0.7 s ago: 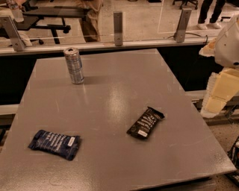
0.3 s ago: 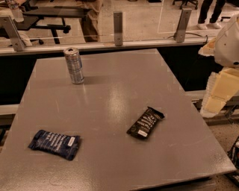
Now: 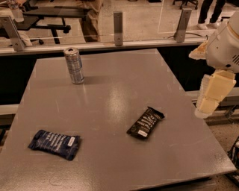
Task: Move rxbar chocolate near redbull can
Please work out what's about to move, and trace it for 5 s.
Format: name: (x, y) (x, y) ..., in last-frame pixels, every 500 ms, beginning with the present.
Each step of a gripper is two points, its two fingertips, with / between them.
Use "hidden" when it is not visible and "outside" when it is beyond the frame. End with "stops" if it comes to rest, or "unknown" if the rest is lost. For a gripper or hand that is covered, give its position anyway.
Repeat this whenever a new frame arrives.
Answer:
black chocolate rxbar: (146, 123) (146, 123) (146, 123) (146, 123) (146, 124) (145, 126) (145, 128) (133, 112) (120, 96) (106, 84) (93, 80)
robot gripper: (190, 56)/(200, 116) (168, 67)/(186, 124) (152, 77)/(176, 130) (143, 87)/(172, 137) (142, 97)/(166, 138) (144, 107)/(160, 135) (146, 118)/(155, 133) (134, 103)/(141, 117) (123, 89)/(127, 100) (109, 78)/(112, 88) (96, 74)/(98, 84)

